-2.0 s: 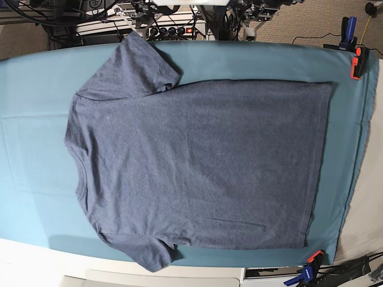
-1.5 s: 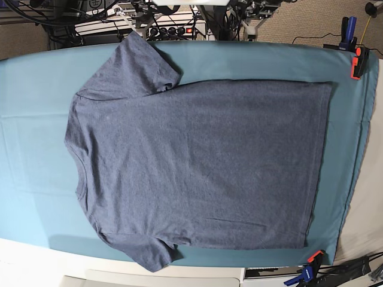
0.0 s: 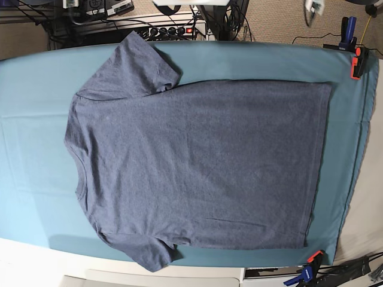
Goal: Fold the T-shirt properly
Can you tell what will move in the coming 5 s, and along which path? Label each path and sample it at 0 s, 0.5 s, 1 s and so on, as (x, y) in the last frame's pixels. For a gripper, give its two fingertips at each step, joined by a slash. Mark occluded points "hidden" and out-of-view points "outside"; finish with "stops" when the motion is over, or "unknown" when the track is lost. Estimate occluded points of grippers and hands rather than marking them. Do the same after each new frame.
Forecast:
robot's left gripper: outside (291, 27)/(290, 26) (279, 60)/(278, 59) (290, 67)/(288, 61) (292, 64)/(287, 53) (289, 62)/(284, 50) (290, 65)/(285, 53) (290, 65)/(285, 53) (290, 65)/(285, 53) (290, 65)/(285, 53) (311, 79)/(306, 68)
robot's right gripper: outside (21, 28)/(21, 28) (25, 65)/(24, 65) (23, 83)/(23, 84) (37, 82)/(33, 94) (63, 71)/(60, 83) (71, 63)/(69, 73) (96, 63)/(94, 72) (100, 60)/(99, 69) (106, 68)/(104, 75) (106, 73)/(106, 74)

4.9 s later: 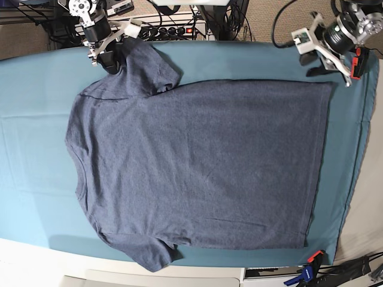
blue-gray T-shirt: (193, 159) (193, 159) (193, 159) (193, 159) (193, 159) (193, 158) (193, 158) (192, 154) (190, 147) (189, 139) (187, 137)
robot's left gripper: (308, 78)/(303, 67) (307, 84)/(303, 74) (310, 92)/(308, 82) (318, 91)/(315, 82) (314, 85)/(313, 77) (312, 82)/(311, 81) (312, 79)/(312, 78) (318, 81)/(318, 80) (320, 79)/(319, 79) (317, 58)/(316, 58) (320, 44)/(320, 43)
robot's right gripper: (106, 73)/(106, 73) (107, 73)/(107, 73) (108, 72)/(108, 73) (108, 72)/(108, 73) (108, 72)/(108, 73) (107, 74)/(107, 74) (101, 74)/(100, 74) (80, 68)/(80, 69) (78, 49)/(77, 49) (77, 40)/(77, 40) (77, 32)/(77, 32)

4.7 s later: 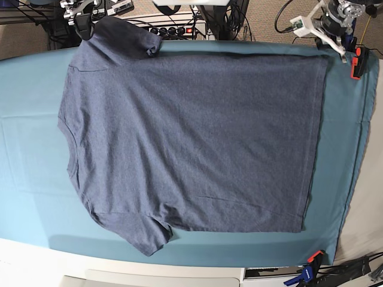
blue-gray T-shirt: (188, 138) (187, 136) (187, 136) (187, 136) (187, 137) (187, 137) (187, 137) (187, 137) (187, 136) (190, 126) (191, 124)
robot's left gripper: (318, 50)/(318, 49) (321, 46)/(321, 46) (318, 67)/(315, 57) (311, 63)/(309, 53) (309, 66)/(308, 62) (313, 66)/(313, 63) (313, 67)/(313, 66) (310, 72)/(310, 71) (316, 71)/(316, 69) (321, 51)/(321, 50) (320, 47)/(319, 46)
robot's right gripper: (77, 37)/(77, 37) (76, 32)/(76, 32) (77, 36)/(77, 36) (77, 36)/(77, 36) (77, 41)/(77, 41) (77, 40)/(77, 41) (78, 42)/(78, 43) (79, 49)/(79, 50) (78, 39)/(78, 39) (77, 30)/(77, 30) (77, 28)/(76, 28)

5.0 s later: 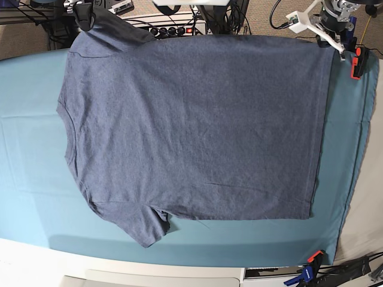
blue-gray T-shirt: (191, 124) (190, 123) (189, 128) (187, 133) (187, 143) (187, 147) (187, 149) (188, 151) stops
robot's left gripper: (320, 47)/(320, 46) (317, 41)/(317, 40) (318, 52)/(318, 51) (315, 89)/(315, 88) (317, 104)/(317, 103) (318, 108)/(318, 107) (318, 108)/(317, 107) (323, 116)/(323, 115) (319, 111)/(318, 110) (329, 144)/(323, 135) (329, 144)/(322, 135)
robot's right gripper: (77, 28)/(76, 28) (76, 28)/(76, 28) (77, 35)/(77, 35) (83, 69)/(82, 70) (96, 111)/(95, 111) (99, 120)/(99, 121) (98, 131)/(97, 132) (99, 135)/(99, 135) (100, 142)/(100, 142) (99, 142)/(98, 143) (97, 143)/(91, 148)

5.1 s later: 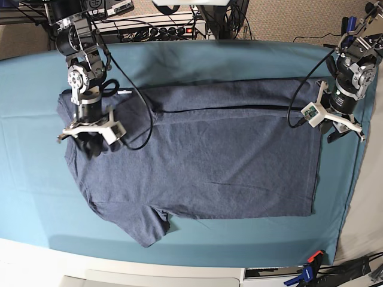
robot's left gripper: (328, 144)/(322, 135) (327, 142)/(320, 133) (314, 115)/(308, 104) (305, 97)/(300, 87) (303, 98)/(297, 87) (303, 98)/(297, 87) (299, 84)/(296, 72) (312, 85)/(309, 73) (310, 87)/(307, 75) (314, 84)/(313, 83) (320, 90)/(320, 89)
robot's right gripper: (90, 149)/(84, 153) (73, 169)/(66, 172) (66, 116)/(60, 122) (65, 71)/(57, 83) (62, 86)/(54, 97) (58, 91)/(50, 101) (55, 92)/(54, 93) (55, 92)/(54, 93) (56, 93)/(55, 94) stops

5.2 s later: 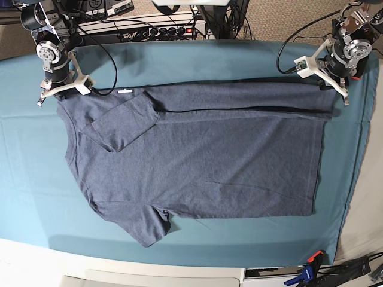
blue-gray T-shirt: (190, 152) (189, 150) (188, 139) (187, 127) stops
robot's left gripper: (321, 91)/(321, 90) (315, 85)/(315, 84) (316, 69)/(315, 68) (319, 57)/(318, 56) (323, 68)/(322, 67) (324, 67)/(324, 66) (324, 66)/(324, 65) (327, 72)/(323, 60) (336, 75)/(332, 63) (355, 99)/(352, 89) (302, 113)/(295, 100)
robot's right gripper: (56, 95)/(55, 95) (55, 80)/(54, 81) (51, 58)/(50, 59) (50, 47)/(49, 48) (48, 62)/(47, 63) (46, 61)/(46, 62) (48, 51)/(48, 52) (51, 47)/(46, 57) (33, 61)/(28, 69) (19, 75)/(14, 81) (29, 128)/(18, 133)

